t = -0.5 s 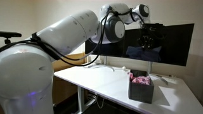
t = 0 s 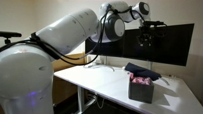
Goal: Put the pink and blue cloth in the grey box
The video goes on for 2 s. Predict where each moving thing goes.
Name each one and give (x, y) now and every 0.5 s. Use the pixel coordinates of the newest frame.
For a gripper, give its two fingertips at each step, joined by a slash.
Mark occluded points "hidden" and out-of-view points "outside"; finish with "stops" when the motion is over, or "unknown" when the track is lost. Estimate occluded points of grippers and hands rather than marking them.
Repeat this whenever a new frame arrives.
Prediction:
gripper: (149, 49)/(144, 49) (152, 46)/(143, 46) (151, 44)/(142, 43) (145, 41)/(137, 41) (142, 37)/(132, 38)

